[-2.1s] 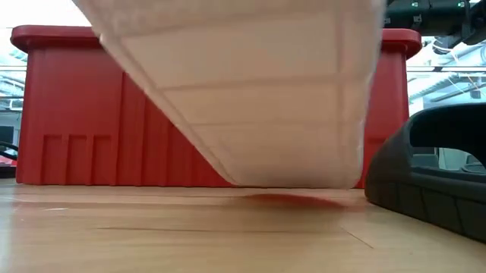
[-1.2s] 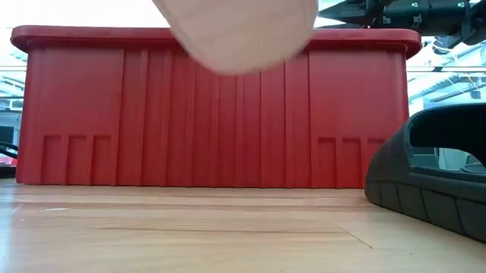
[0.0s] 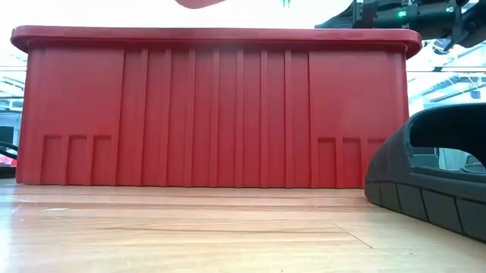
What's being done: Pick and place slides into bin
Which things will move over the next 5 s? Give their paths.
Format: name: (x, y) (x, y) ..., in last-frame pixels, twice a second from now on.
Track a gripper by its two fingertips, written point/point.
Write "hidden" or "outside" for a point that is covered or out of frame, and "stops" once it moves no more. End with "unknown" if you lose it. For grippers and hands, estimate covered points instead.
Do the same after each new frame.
white slide sandal: (199, 2) (193, 12) hidden hidden hidden hidden hidden hidden hidden hidden hidden
left gripper: outside outside (169, 50)/(176, 49) (165, 75)/(172, 74) (161, 103)/(169, 101) (160, 119)/(168, 118) (159, 127)/(167, 126) (155, 131)/(172, 128) (151, 132)/(176, 129) (150, 125)/(176, 122) (149, 112)/(175, 109)
right gripper: (314, 26)/(314, 29) (315, 28)/(315, 31) (316, 32)/(316, 35) (317, 42)/(317, 45) (321, 55)/(321, 58) (324, 66)/(324, 69) (325, 70)/(325, 73) stops

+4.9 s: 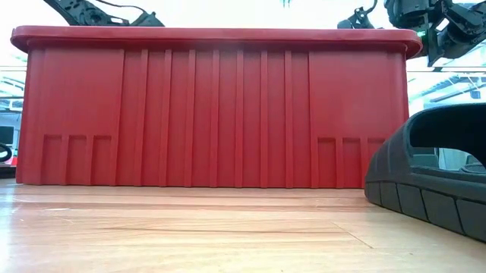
left gripper: (149, 115)/(175, 112) (151, 89)/(176, 86) (162, 65)/(183, 63) (176, 44)/(188, 47) (180, 20)/(182, 26) outside outside outside outside outside outside
right gripper: (325, 70)/(325, 73) (325, 70)/(325, 73) (311, 38)/(312, 42) outside outside outside outside outside outside outside (452, 69)/(484, 71)

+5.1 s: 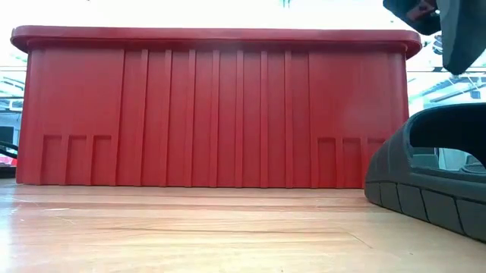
black slide sandal: (436, 173) (436, 173) (434, 176) (433, 167) (432, 161) (427, 146) (403, 93) (346, 54) (273, 24) (242, 9) (252, 15)
right gripper: (453, 74)/(484, 76) (422, 110)/(477, 111) (434, 138)/(483, 157) (427, 144)/(450, 155) (429, 141)/(444, 148) (427, 125)/(436, 129) (404, 60)/(413, 64) outside outside outside (258, 6)/(266, 9)

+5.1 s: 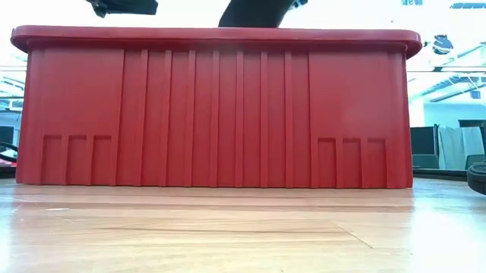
black slide sandal: (254, 17) (254, 44) hidden hidden hidden hidden hidden hidden hidden hidden hidden
left gripper: (158, 4)/(155, 14) (164, 11)/(161, 20) (169, 23)/(165, 30) (178, 37)/(175, 44) (188, 38)/(184, 46) (191, 38)/(186, 46) stops
right gripper: (258, 6)/(266, 9) (255, 37)/(263, 40) (254, 74)/(262, 77) (254, 106)/(262, 109) (254, 121)/(262, 124) (251, 127)/(258, 130) (245, 133)/(252, 136) (242, 138)/(250, 141) (240, 142)/(248, 145) stops

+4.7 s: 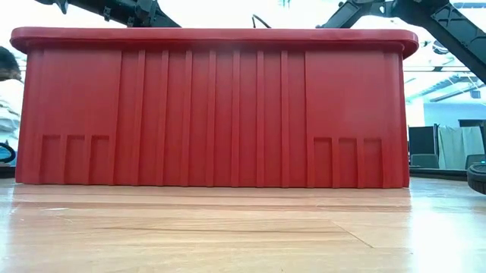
left gripper: (192, 36)/(188, 43) (192, 36)/(188, 43) (192, 36)/(188, 43) (191, 35)/(187, 43) (190, 33)/(186, 41) (186, 27)/(183, 36) (184, 26)/(182, 35) (184, 26)/(182, 35) (181, 24)/(179, 33) (168, 17)/(164, 27) (160, 5)/(158, 14)
right gripper: (239, 144)/(247, 147) (239, 144)/(247, 147) (237, 141)/(245, 144) (238, 144)/(246, 147) (239, 145)/(248, 148) (234, 146)/(254, 149) (232, 138)/(255, 141) (231, 129)/(255, 132) (230, 114)/(254, 117) (226, 77)/(249, 80) (224, 37)/(242, 40)

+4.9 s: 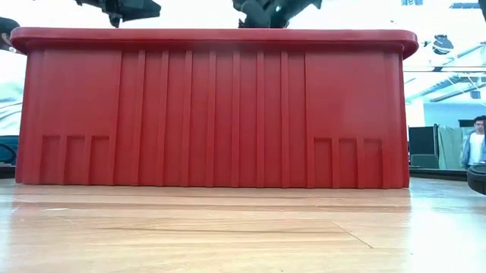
left gripper: (161, 7)/(159, 16) (154, 0)/(155, 6) outside outside outside outside outside outside outside outside outside
right gripper: (224, 44)/(245, 47) (223, 9)/(234, 10) outside outside outside outside outside outside outside outside outside

